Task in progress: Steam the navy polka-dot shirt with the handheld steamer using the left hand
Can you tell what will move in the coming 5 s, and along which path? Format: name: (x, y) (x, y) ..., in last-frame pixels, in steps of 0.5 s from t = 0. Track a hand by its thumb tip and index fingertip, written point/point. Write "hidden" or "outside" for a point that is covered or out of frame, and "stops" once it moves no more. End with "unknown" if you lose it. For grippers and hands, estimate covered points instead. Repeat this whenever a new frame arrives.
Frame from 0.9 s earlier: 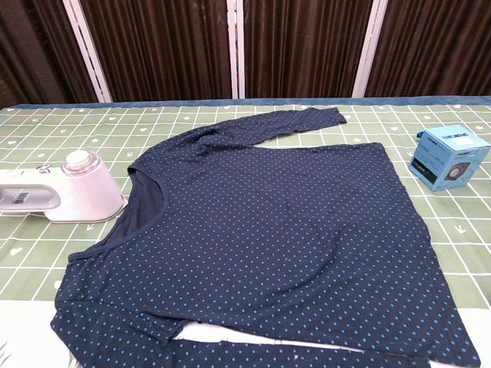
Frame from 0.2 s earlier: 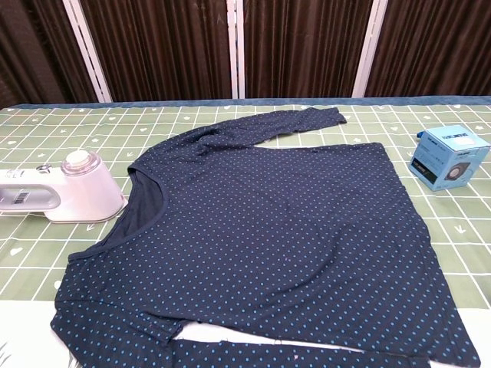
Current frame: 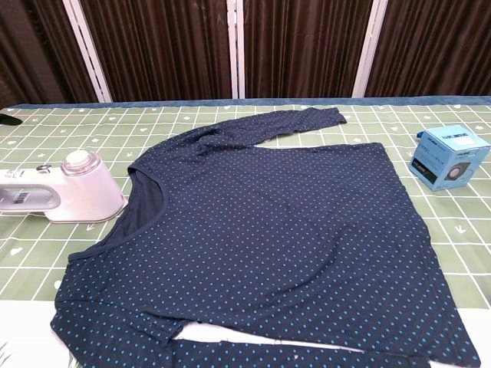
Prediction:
white handheld steamer: (58, 191) (58, 191) (59, 189) (97, 166) (164, 164) (216, 191) (230, 213) (238, 230) (214, 219) (178, 207) (197, 220)
five-fingered robot hand: (0, 184)/(22, 122) (35, 197)/(61, 138) (46, 189)/(59, 166) (83, 167)/(97, 141) (150, 162)/(165, 138) (207, 186)/(222, 163) (219, 209)/(234, 186) (225, 223)/(243, 200) (201, 213)/(218, 190) (167, 202)/(183, 179) (184, 215)/(201, 192)

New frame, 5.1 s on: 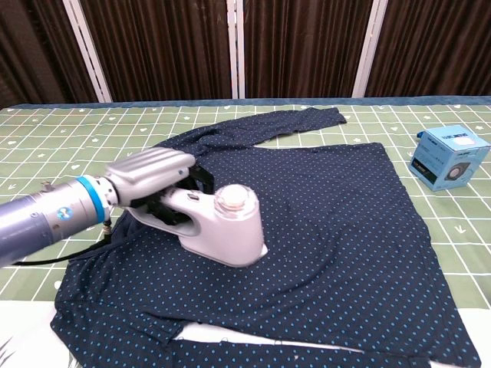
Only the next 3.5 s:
white handheld steamer: (203, 225) (242, 249) (226, 246) (179, 222) (134, 201) (87, 181) (79, 190) (79, 190)
five-fingered robot hand: (190, 219)/(208, 195) (228, 240)/(248, 217) (212, 237)/(232, 214) (167, 215)/(185, 192) (125, 197)/(142, 173) (81, 177)/(96, 155) (58, 199)/(98, 127) outside

